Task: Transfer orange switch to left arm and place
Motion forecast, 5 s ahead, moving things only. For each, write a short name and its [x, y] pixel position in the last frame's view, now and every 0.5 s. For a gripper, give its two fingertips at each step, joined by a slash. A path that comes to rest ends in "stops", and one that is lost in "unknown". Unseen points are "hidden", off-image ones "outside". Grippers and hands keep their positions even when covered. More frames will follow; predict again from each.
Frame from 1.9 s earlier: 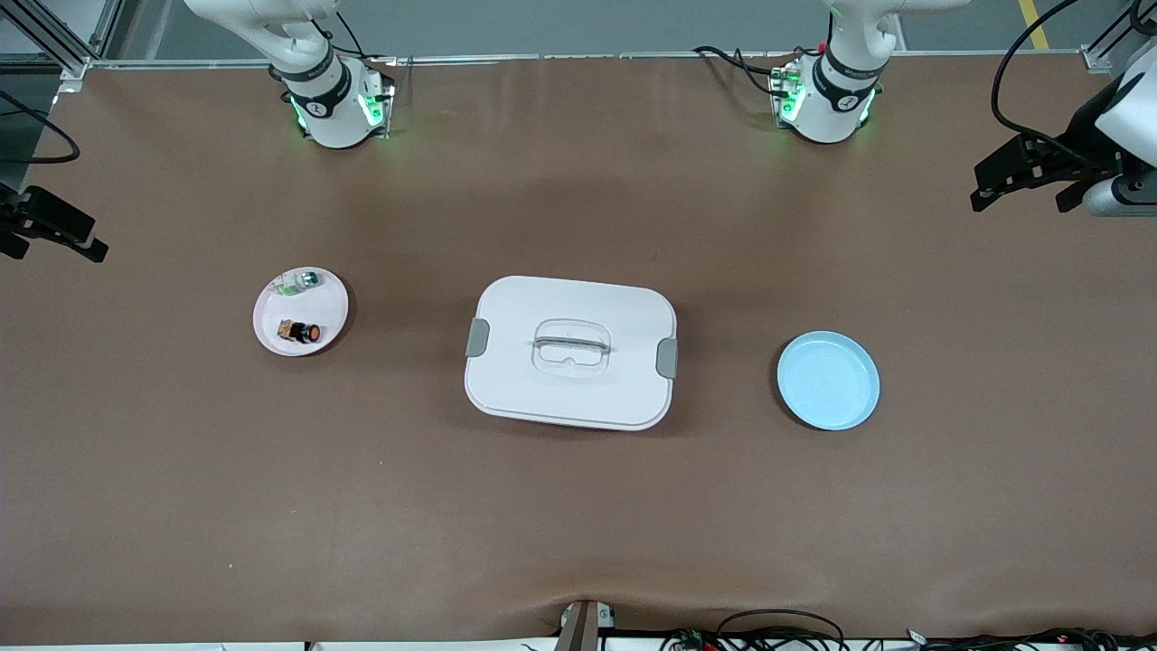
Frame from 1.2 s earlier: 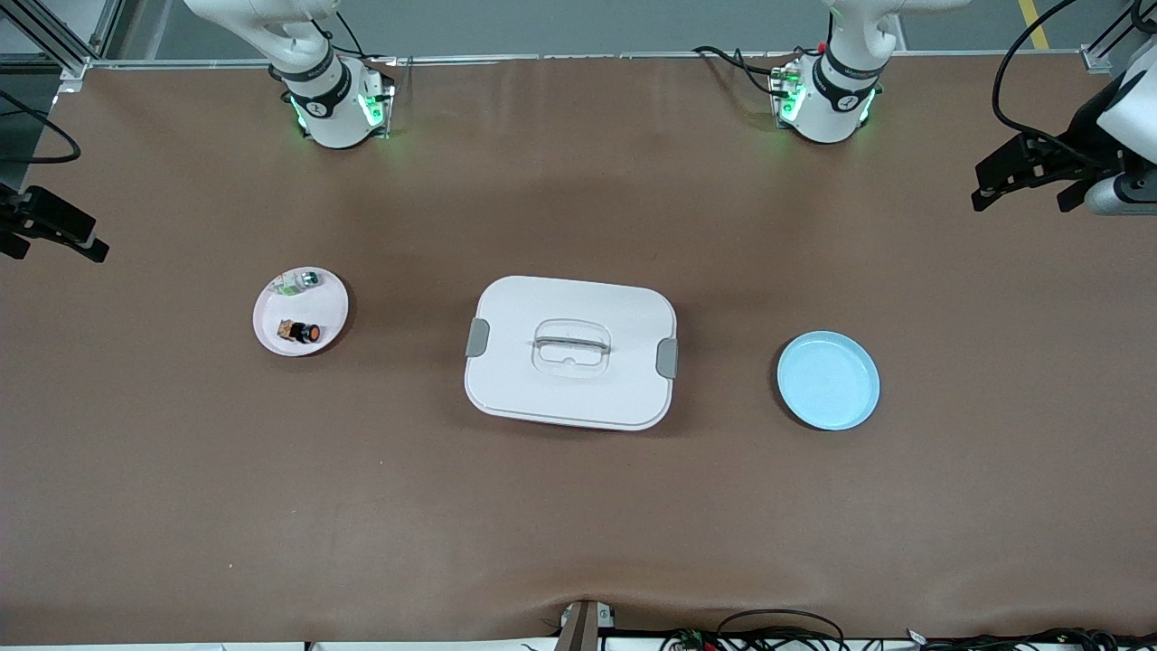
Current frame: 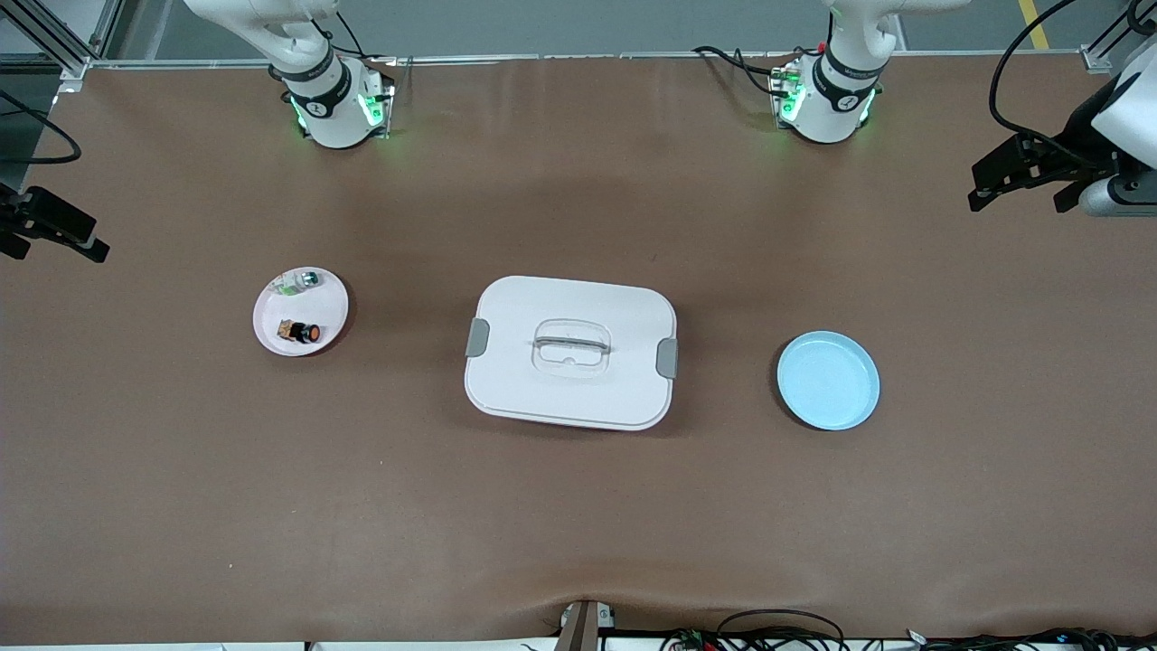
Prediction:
robot's left gripper: [974, 205]/[1053, 207] [974, 205]/[1053, 207] [975, 206]/[1054, 207] [976, 206]/[1055, 207] [979, 206]/[1058, 207] [970, 221]/[1047, 221] [963, 230]/[1038, 231] stops
robot's right gripper: [30, 253]/[103, 256] [30, 253]/[103, 256] [36, 258]/[109, 261] [49, 265]/[121, 267] [78, 274]/[147, 277] [138, 305]/[199, 309] [202, 315]/[253, 320] [232, 320]/[279, 324] [259, 335]/[304, 339] [270, 337]/[313, 341] [274, 330]/[317, 334]

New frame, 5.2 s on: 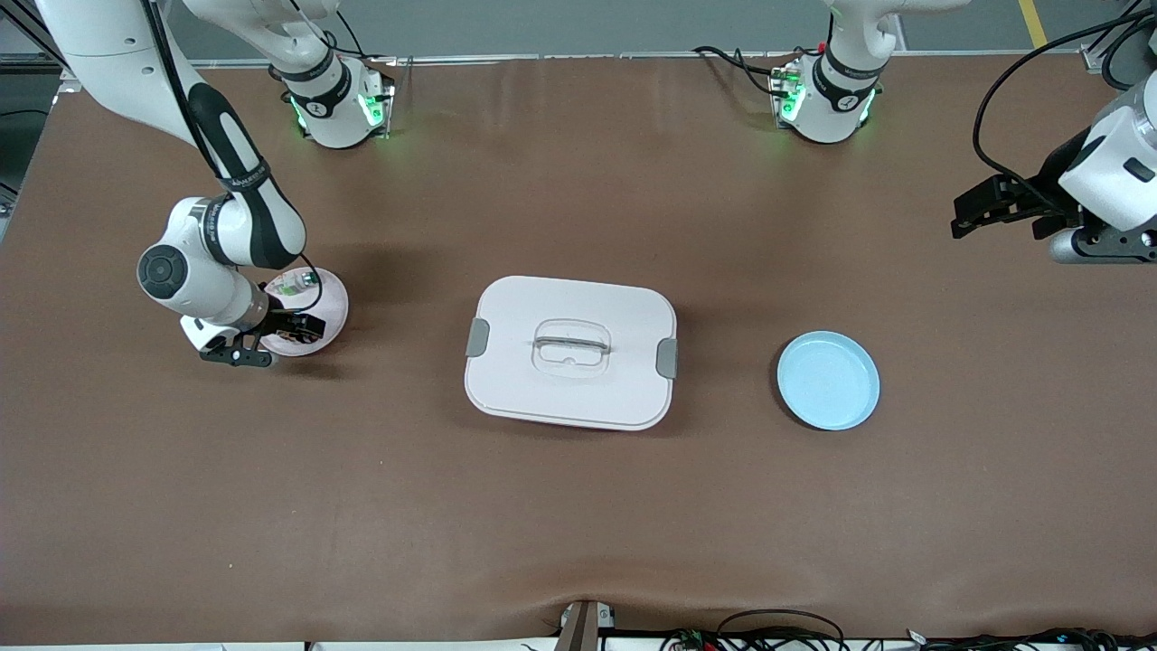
orange and black switch: [298, 333] [298, 333] [298, 333] [298, 330] [296, 309] [319, 280] [422, 237] [506, 232] [582, 243] [658, 253] [684, 254]
robot's left gripper: [956, 232]/[1031, 233] [957, 233]/[1032, 233] [959, 233]/[1034, 233] [959, 233]/[1034, 233] [960, 231]/[1035, 231] [960, 231]/[1035, 232] [940, 245]/[1012, 246] [917, 240]/[983, 244] [913, 216]/[957, 230] [805, 192]/[852, 223] [717, 206]/[762, 238]
robot's right gripper: [273, 329]/[317, 333] [276, 327]/[319, 332] [281, 328]/[319, 332] [285, 326]/[317, 330] [273, 306]/[307, 309] [296, 268]/[332, 278] [407, 221]/[442, 244] [557, 214]/[582, 246] [637, 240]/[653, 277] [691, 253]/[701, 291] [698, 251]/[707, 291]

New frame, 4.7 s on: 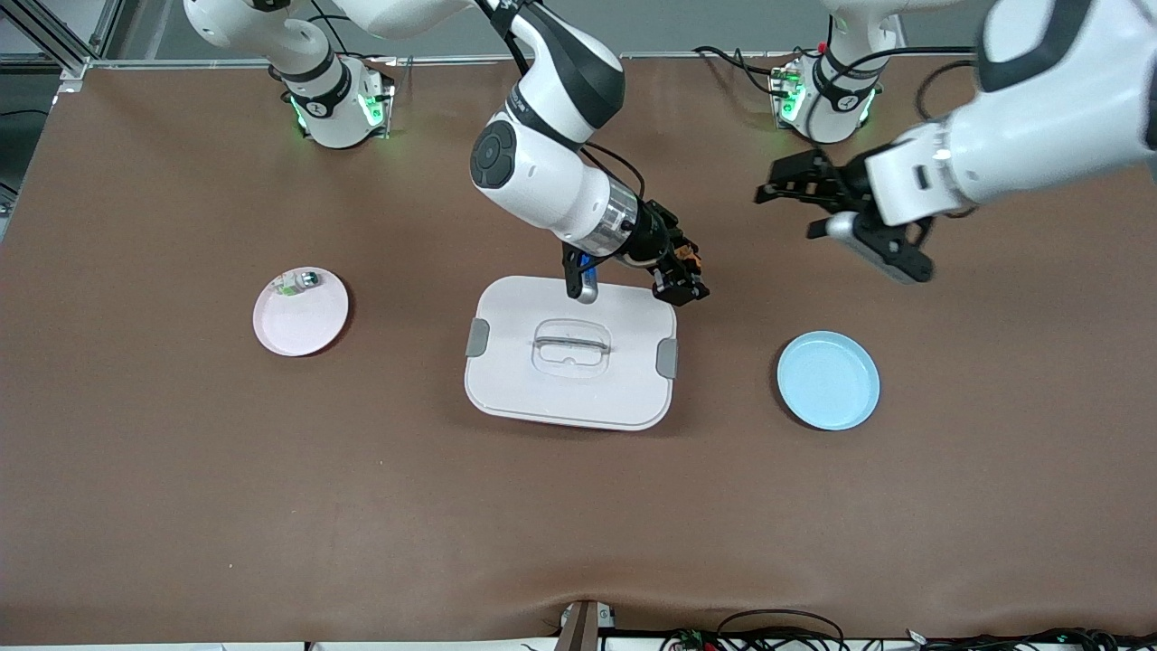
orange and black switch: [682, 257] [685, 252] [687, 250] [687, 250] [687, 250] [687, 250] [690, 251] [737, 278] [804, 318] [851, 358] [834, 374]
robot's left gripper: [757, 197]/[806, 230] [709, 218]/[749, 249] [689, 242]/[722, 266] [678, 250]/[707, 271] [667, 258]/[691, 274] [670, 265]/[685, 275] [670, 266]/[685, 275] [696, 278]/[712, 287] [792, 304]/[812, 314] [856, 346]/[871, 361] [844, 368]/[852, 386]
robot's right gripper: [695, 255]/[704, 294] [699, 250]/[708, 289] [699, 251]/[708, 290] [699, 251]/[708, 290] [698, 251]/[708, 290] [698, 252]/[707, 291] [697, 249]/[707, 293] [697, 243]/[709, 295] [660, 220]/[681, 271] [565, 186]/[601, 231] [461, 189]/[511, 214]

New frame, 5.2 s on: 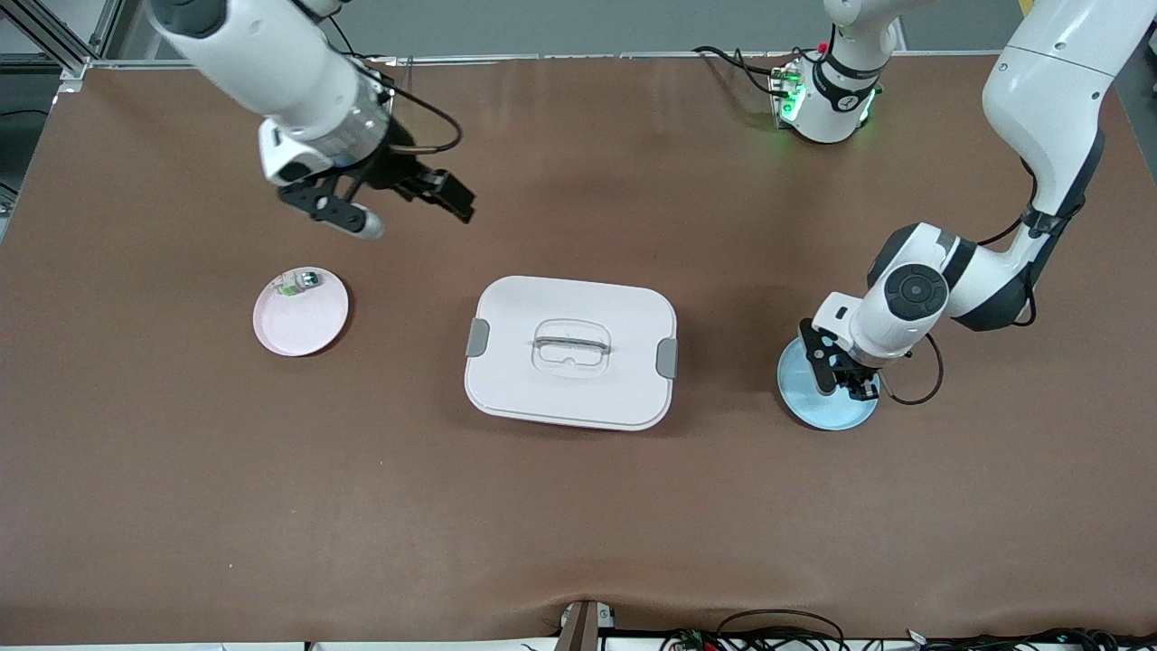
robot's left gripper: [839, 369]/[845, 386] [825, 373]/[828, 391] [827, 364]/[840, 409] [830, 347]/[866, 394] [852, 339]/[912, 375] [910, 302]/[984, 314] [937, 287]/[1009, 287] [968, 289]/[1042, 285] [987, 261]/[1064, 251] [984, 237]/[1061, 226] [991, 224]/[1070, 214]
robot's right gripper: [417, 196]/[469, 216] [339, 226]/[400, 234] [258, 258]/[321, 258] [203, 273]/[265, 275] [166, 291]/[228, 295] [144, 304]/[206, 308] [138, 308]/[200, 312] [93, 304]/[161, 309] [64, 280]/[136, 286] [46, 278]/[119, 282] [46, 278]/[119, 282]

